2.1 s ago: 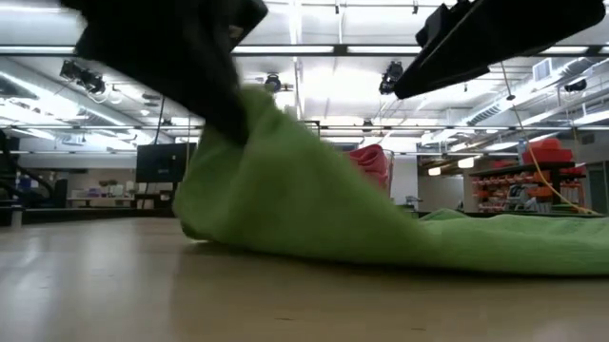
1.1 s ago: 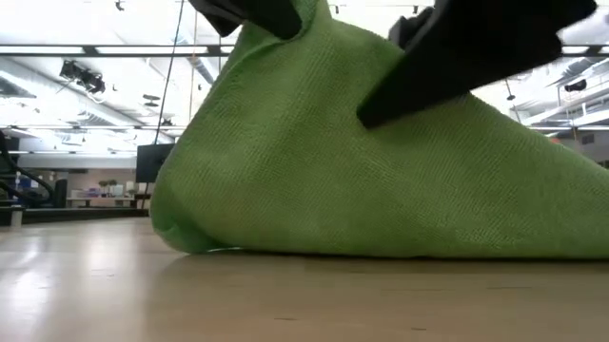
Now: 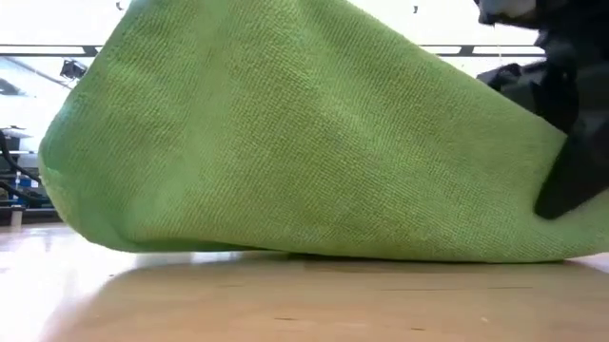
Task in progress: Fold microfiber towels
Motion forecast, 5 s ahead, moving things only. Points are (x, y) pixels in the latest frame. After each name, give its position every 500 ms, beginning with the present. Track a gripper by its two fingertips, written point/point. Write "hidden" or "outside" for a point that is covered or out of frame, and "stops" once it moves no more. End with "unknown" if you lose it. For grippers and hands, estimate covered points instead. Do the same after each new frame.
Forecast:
green microfiber towel: (304, 138) (319, 100) (400, 71) (398, 134) (396, 196) (392, 239) (388, 246) (388, 246) (388, 246) (388, 246) (268, 247)
robot's left gripper: outside outside outside outside (261, 161)/(261, 161) (241, 193)/(240, 196) (230, 178)/(204, 195) (215, 186)/(175, 209) (215, 223)/(178, 241) (206, 243)/(190, 250) (47, 195)/(46, 195)
robot's right gripper: (549, 212)/(520, 204) (557, 111)/(555, 111) (555, 23)/(554, 23) outside (555, 181)/(552, 181) (492, 194)/(476, 192) (481, 168)/(467, 166) (428, 119)/(423, 122) (417, 102)/(411, 112) (418, 99)/(412, 109) (424, 98)/(416, 109)

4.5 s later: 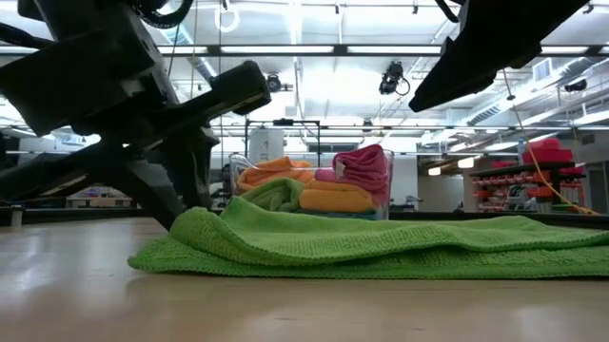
green microfiber towel: (388, 246) (268, 247) (147, 249) (146, 248) (144, 247) (142, 248) (140, 249) (139, 250) (149, 204) (221, 190) (249, 217)
robot's left gripper: (206, 243)/(190, 250) (47, 195)/(46, 195) (3, 64)/(2, 64) (126, 171)/(126, 171) (161, 215)/(160, 215) (182, 188)/(107, 199) (58, 220)/outside (56, 235)/(28, 247) outside (169, 132)/(164, 129) (238, 196)/(219, 191)
robot's right gripper: (418, 99)/(412, 109) (424, 98)/(416, 109) (424, 98)/(416, 109) (424, 98)/(416, 110) (425, 97)/(417, 109) (429, 94)/(421, 107) (431, 92)/(422, 105) (429, 88)/(420, 103) (428, 76)/(420, 94) (434, 72)/(425, 88) (436, 78)/(428, 90)

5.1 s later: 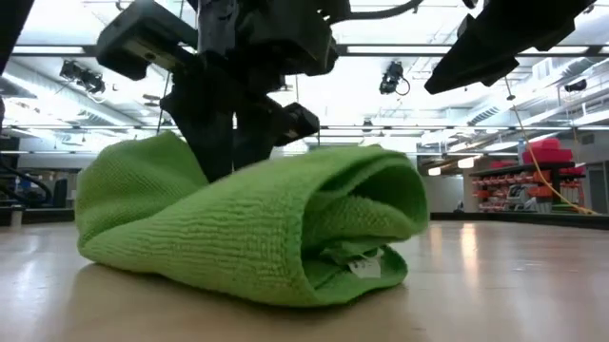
green microfiber towel: (252, 223) (248, 226) (245, 229) (240, 232) (232, 235) (224, 239) (220, 240) (215, 237) (213, 235) (215, 237) (217, 239)
robot's left gripper: (244, 201)/(218, 195) (207, 155)/(152, 138) (201, 209)/(167, 217) (177, 246)/(157, 253) (163, 250)/(143, 257) (157, 245)/(135, 252) (160, 244)/(137, 251) (170, 151)/(147, 150) (193, 151)/(164, 155) (181, 180)/(163, 186) (121, 107)/(96, 105)
robot's right gripper: (436, 79)/(428, 91) (373, 66)/(368, 80) (325, 95)/(316, 109) (258, 189)/(256, 187) (296, 266)/(290, 255) (372, 197)/(351, 196) (304, 195)/(298, 192) (323, 273)/(316, 265) stops

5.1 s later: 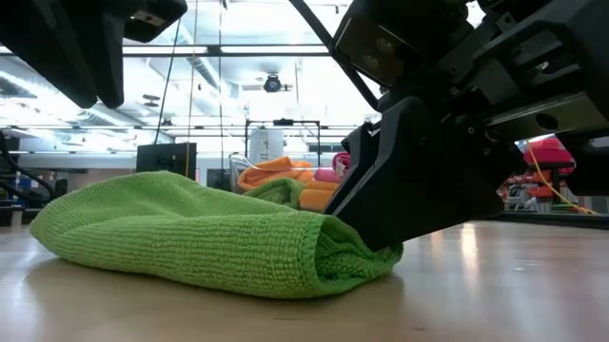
green microfiber towel: (217, 239) (219, 239) (220, 239) (220, 239) (220, 240) (219, 243) (230, 241) (312, 238) (394, 235) (423, 219) (374, 185)
robot's left gripper: (117, 106)/(92, 105) (113, 107)/(89, 106) (120, 115)/(99, 115) (147, 106)/(128, 104) (164, 190)/(153, 194) (159, 228)/(150, 234) (159, 229)/(151, 234) (184, 209)/(177, 213) (211, 146)/(205, 146) (176, 167)/(173, 167) (168, 160)/(161, 161)
robot's right gripper: (319, 272)/(312, 263) (315, 230)/(308, 225) (330, 190)/(321, 183) (349, 168)/(313, 143) (384, 240)/(311, 181) (381, 286)/(310, 219) (335, 281)/(288, 236) (366, 271)/(361, 268) outside outside (423, 59)/(415, 64)

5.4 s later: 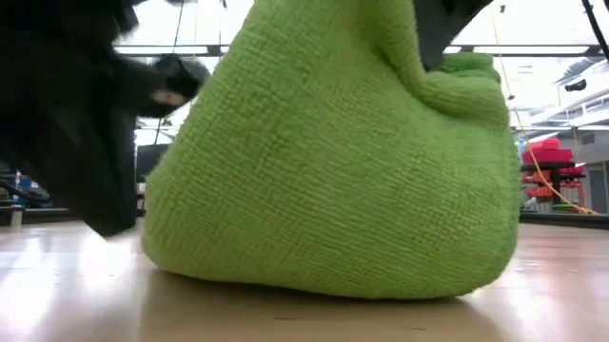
green microfiber towel: (339, 160) (299, 161) (285, 179) (284, 190) (295, 195) (305, 197) (311, 206) (310, 213) (299, 214) (293, 217) (282, 218)
robot's left gripper: (126, 230)/(121, 231) (184, 245)/(181, 247) (207, 230)/(205, 232) (219, 227)/(218, 229) (224, 225)/(223, 226) (229, 225)/(227, 227) (230, 224)/(227, 228) (195, 211)/(192, 213) (218, 126)/(212, 128) (255, 163)/(253, 164) (226, 207)/(225, 209)
robot's right gripper: (405, 57)/(398, 62) (372, 100)/(365, 104) (303, 101)/(295, 110) (294, 148)/(288, 156) (300, 139)/(297, 148) (303, 152)/(302, 161) (293, 163)/(294, 188) (307, 192)/(305, 222) (268, 154)/(265, 187) (258, 161)/(252, 188) (275, 83)/(259, 114)

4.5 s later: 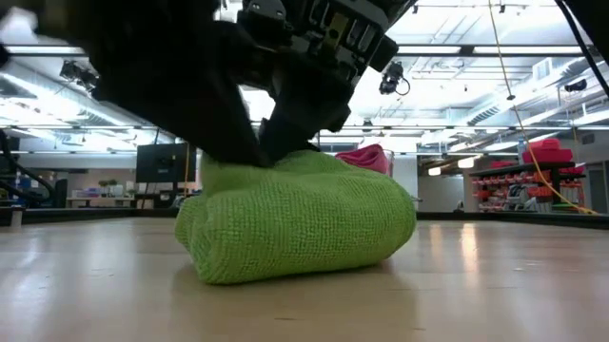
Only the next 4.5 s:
green microfiber towel: (293, 218) (282, 219) (276, 218) (281, 229) (271, 220) (247, 214) (247, 214) (238, 206) (250, 153) (259, 110)
robot's left gripper: (256, 168)/(254, 170) (226, 207)/(224, 209) (215, 209)/(213, 210) (217, 209)/(215, 211) (208, 212)/(205, 214) (188, 218)/(186, 221) (193, 218)/(191, 221) (194, 218)/(192, 221) (147, 138)/(145, 139) (98, 122)/(89, 124)
robot's right gripper: (259, 159)/(252, 186) (280, 76)/(262, 108) (264, 116)/(243, 138) (276, 169)/(261, 176) (346, 159)/(292, 144) (377, 208)/(292, 131) (320, 249)/(252, 165) (288, 227)/(250, 180) (272, 184)/(265, 174) (283, 101)/(280, 95)

